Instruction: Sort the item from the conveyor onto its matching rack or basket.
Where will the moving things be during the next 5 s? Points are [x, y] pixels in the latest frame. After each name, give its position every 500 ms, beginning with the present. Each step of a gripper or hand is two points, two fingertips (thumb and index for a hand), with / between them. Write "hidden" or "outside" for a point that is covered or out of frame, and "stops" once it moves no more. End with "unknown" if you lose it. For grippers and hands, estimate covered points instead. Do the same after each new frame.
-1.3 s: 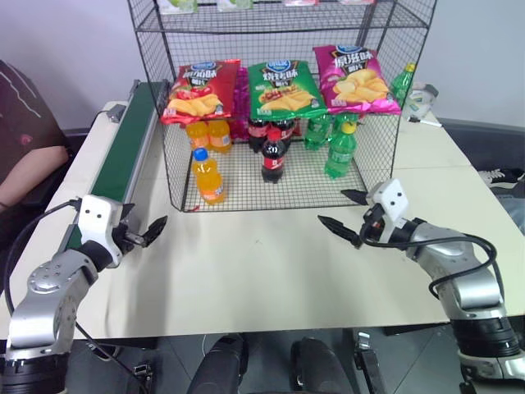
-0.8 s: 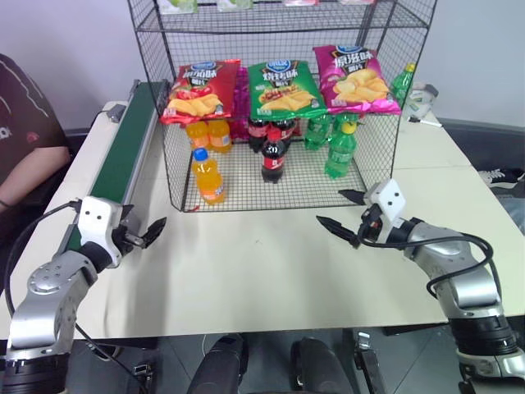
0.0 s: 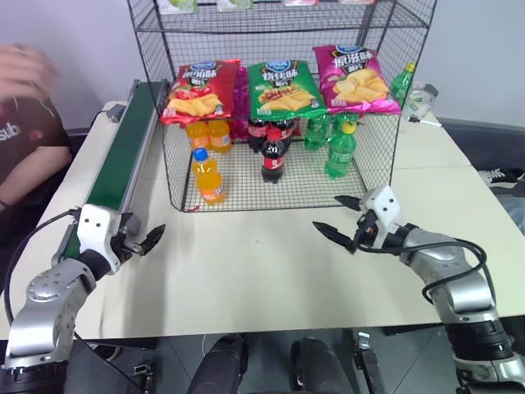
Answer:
orange soda bottle with blue cap: [208, 178] [191, 172] [136, 135] [95, 78] [134, 67] [134, 78] [126, 91] [120, 105] [113, 119] [103, 138] [95, 156]
left gripper: [132, 213]/[165, 224] [124, 208]/[158, 219] [118, 206]/[154, 215] [119, 207]/[155, 215] [119, 205]/[155, 212] [117, 204]/[153, 210] [115, 201]/[152, 205] [104, 197]/[144, 199] [84, 195]/[128, 195] [61, 195]/[108, 195] [51, 196]/[99, 195]
right gripper: [313, 222]/[334, 197] [304, 217]/[326, 193] [299, 214]/[322, 189] [297, 212]/[319, 188] [294, 210]/[316, 186] [290, 209]/[313, 184] [285, 203]/[309, 178] [275, 204]/[298, 178] [263, 210]/[286, 183] [261, 211]/[283, 184] [259, 212]/[281, 184]
human hand: [44, 90]/[54, 69] [134, 131]/[149, 127] [117, 108]/[131, 104] [82, 54]/[92, 47] [124, 45]/[132, 36] outside outside outside outside outside outside

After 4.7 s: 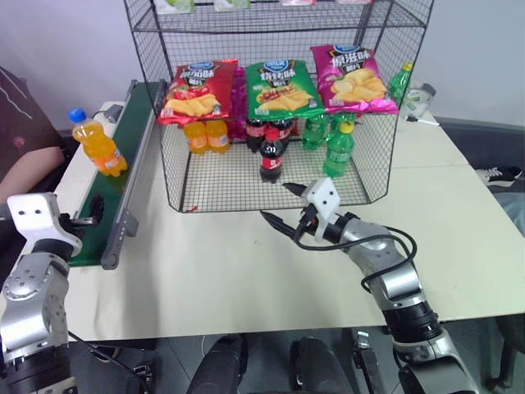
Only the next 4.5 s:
orange soda bottle with blue cap: [99, 145] [92, 163] [81, 186] [69, 203] [68, 174] [148, 174] [203, 176] [210, 180] stops
left gripper: [52, 195]/[99, 195] [51, 196]/[98, 195] [48, 193]/[95, 191] [47, 186]/[91, 183] [45, 154]/[87, 152] [135, 153]/[169, 156] [193, 158]/[217, 161] [200, 162]/[223, 164] [191, 157]/[219, 162] [181, 153]/[213, 158]
right gripper: [260, 211]/[282, 184] [258, 213]/[281, 185] [256, 215]/[278, 187] [253, 216]/[275, 188] [252, 217]/[273, 189] [258, 213]/[281, 185] [268, 210]/[291, 182] [281, 209]/[306, 183] [280, 211]/[305, 185] [279, 213]/[303, 187]

